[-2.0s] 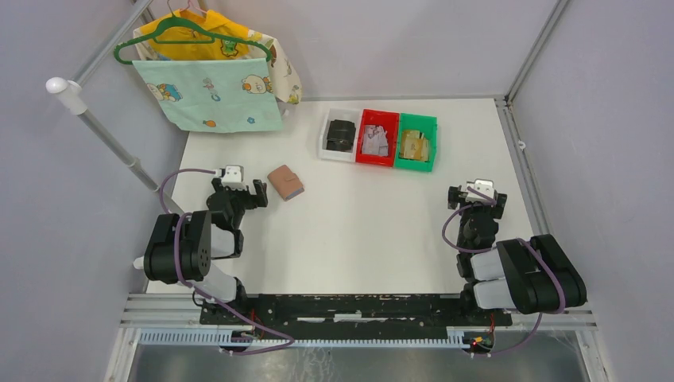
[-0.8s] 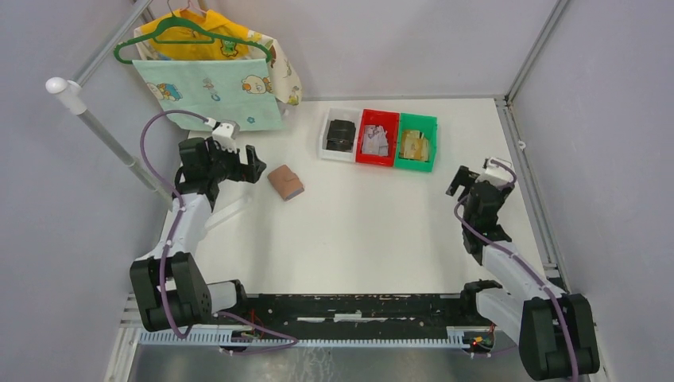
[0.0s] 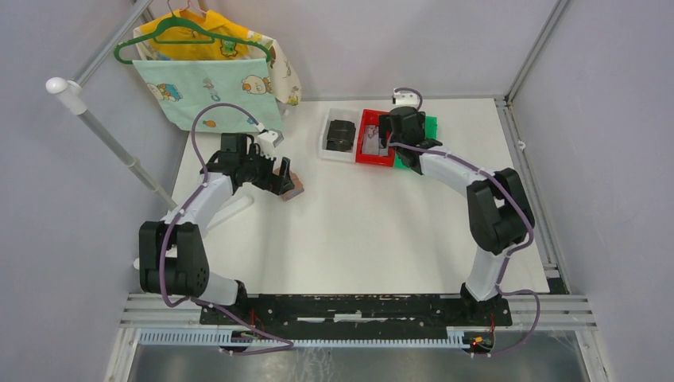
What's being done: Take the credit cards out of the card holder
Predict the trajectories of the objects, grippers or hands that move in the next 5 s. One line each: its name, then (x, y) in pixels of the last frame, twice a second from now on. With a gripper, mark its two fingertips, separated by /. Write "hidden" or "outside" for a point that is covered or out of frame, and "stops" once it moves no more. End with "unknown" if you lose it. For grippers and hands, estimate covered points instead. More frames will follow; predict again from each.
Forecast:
brown leather card holder: (285, 183) (286, 183) (286, 184) (298, 196) (310, 214) (316, 223) (314, 223) (314, 223) (313, 222) (315, 214) (313, 201)
white bin with black cards: (340, 135) (341, 140) (341, 146) (337, 157) (333, 163) stops
red bin with silver cards: (377, 138) (378, 142) (380, 147) (376, 156) (372, 161) stops
green bin with gold cards: (416, 142) (418, 145) (420, 148) (416, 156) (413, 160) stops
robot's left gripper: (272, 176)/(293, 185) (271, 181)/(292, 190) (272, 169)/(293, 177) (286, 176)/(303, 185) (299, 205)/(310, 218) (297, 194)/(308, 209) (285, 206)/(296, 222) (285, 207)/(296, 222) (282, 201)/(297, 216) (288, 201)/(301, 215) (295, 208)/(301, 227)
robot's right gripper: (388, 135)/(413, 134) (388, 135)/(403, 133) (396, 148)/(404, 147) (394, 160)/(401, 160) (385, 163)/(401, 162) (358, 171)/(386, 166) (320, 225)/(342, 215) (312, 227)/(333, 216) (321, 220)/(323, 220) (320, 217)/(320, 217) (320, 201)/(320, 201)

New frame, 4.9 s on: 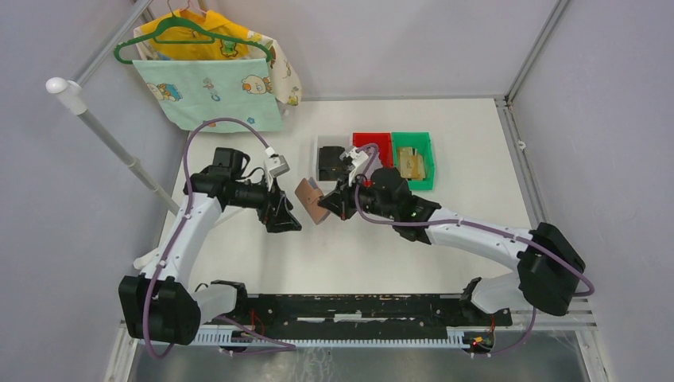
brown leather card holder: (313, 201) (315, 201) (313, 204) (308, 209) (303, 215) (302, 215) (300, 215) (299, 221) (305, 226) (307, 224) (307, 209)
robot's right gripper: (319, 202)/(319, 202) (324, 205)/(324, 205) (324, 207)/(324, 207) (323, 212)/(323, 212) (316, 214)/(316, 214) (315, 218)/(320, 188) (308, 222)/(307, 203) (308, 216)/(308, 216) (316, 222)/(316, 221) (316, 221)/(316, 221) (314, 221)/(316, 195)

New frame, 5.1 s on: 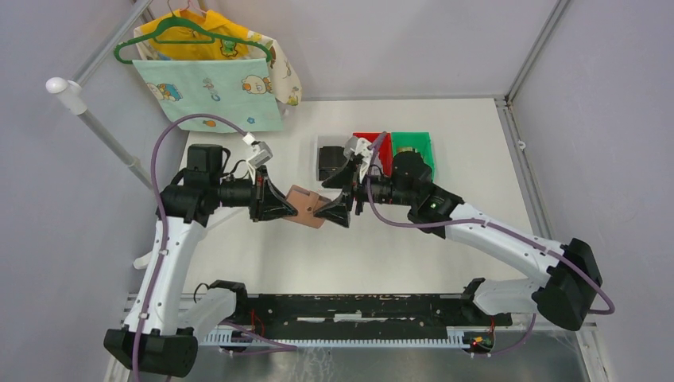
brown leather card holder: (306, 207) (303, 189) (304, 194) (304, 195) (304, 194) (304, 193) (305, 193) (304, 195) (301, 199) (303, 209) (305, 215)
robot's left gripper: (296, 208)/(297, 210) (295, 191)/(297, 192) (297, 197)/(299, 198) (297, 198)/(299, 199) (297, 198)/(299, 199) (297, 196)/(299, 197) (297, 196)/(299, 196) (298, 196)/(299, 196) (299, 205)/(301, 205) (296, 216)/(298, 218) (294, 212)/(295, 215)
robot's right gripper: (314, 214)/(321, 187) (311, 211)/(326, 180) (309, 202)/(318, 185) (305, 206)/(312, 190) (307, 195)/(312, 188) (307, 194)/(310, 189) (306, 193)/(306, 193) (308, 191)/(308, 191) (318, 174)/(318, 174) (327, 149)/(338, 139) (336, 209)/(347, 176)

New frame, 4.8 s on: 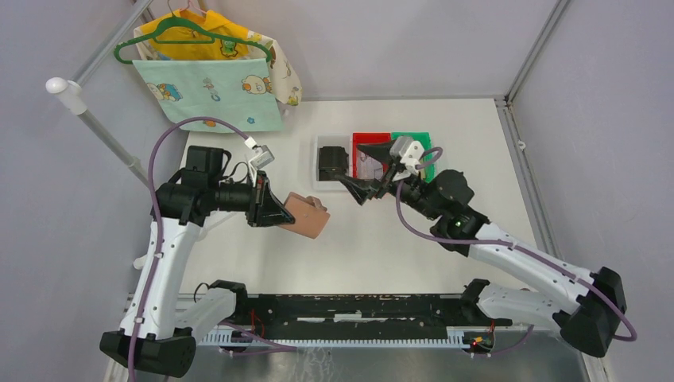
brown leather card holder: (304, 215) (306, 214) (307, 213) (305, 215) (301, 220) (296, 225) (292, 221) (288, 214) (285, 208) (286, 209) (289, 196)
robot's left gripper: (293, 216)/(295, 218) (296, 209)/(296, 212) (295, 212)/(296, 215) (294, 217)/(294, 221) (293, 224)/(294, 244) (292, 231)/(290, 260) (289, 225)/(289, 256) (282, 219)/(284, 236) (281, 202)/(285, 216) (284, 203)/(286, 209) (292, 200)/(293, 202)
robot's right gripper: (335, 174)/(354, 146) (328, 222)/(332, 189) (310, 210)/(309, 186) (307, 199)/(307, 199) (304, 201)/(304, 201) (295, 192)/(295, 192) (295, 195)/(295, 195) (285, 192)/(285, 192) (283, 197)/(283, 197) (281, 208)/(280, 205) (310, 197)/(307, 169)

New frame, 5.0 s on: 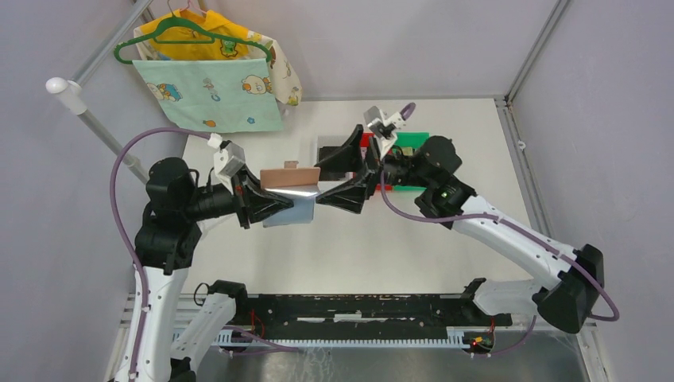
brown leather card holder: (290, 195) (288, 185) (286, 178) (283, 175) (277, 174) (282, 183) (286, 190) (285, 194) (284, 197) (284, 196) (284, 190)
robot's left gripper: (293, 198)/(293, 200) (294, 185)/(295, 186) (294, 182)/(294, 183) (292, 180)/(292, 181) (292, 179)/(294, 196) (279, 179)/(290, 217) (270, 178)/(282, 214) (269, 183)/(281, 220) (270, 182)/(280, 216) (268, 185)/(278, 213) (264, 179)/(269, 187)
robot's right gripper: (316, 199)/(313, 170) (322, 217)/(316, 193) (311, 201)/(310, 197) (307, 198)/(306, 194) (304, 190)/(303, 187) (305, 184)/(305, 183) (306, 193)/(307, 192) (304, 194)/(305, 193) (302, 194)/(302, 192) (301, 195)/(302, 194) (297, 190)/(298, 189)

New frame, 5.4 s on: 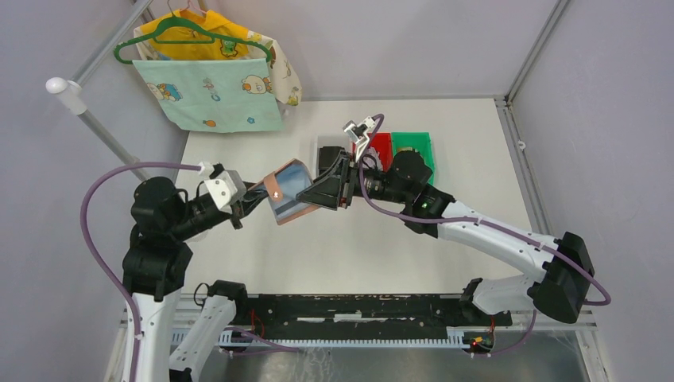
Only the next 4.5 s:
brown leather card holder: (289, 192) (293, 195) (296, 200) (299, 204) (302, 199) (301, 202) (298, 206) (298, 201) (300, 185) (301, 184)
robot's left gripper: (275, 185)/(275, 185) (288, 195)/(288, 195) (292, 206)/(292, 206) (291, 205)/(291, 221) (285, 204)/(290, 224) (290, 213)/(291, 235) (291, 214)/(291, 232) (290, 197)/(290, 197) (293, 184)/(293, 185) (293, 183)/(293, 183)
robot's right gripper: (297, 196)/(299, 192) (318, 207)/(316, 192) (318, 211)/(312, 189) (307, 191)/(307, 191) (315, 183)/(315, 183) (310, 189)/(310, 189) (305, 198)/(305, 198) (305, 204)/(305, 188) (327, 211)/(331, 183) (330, 221)/(334, 190)

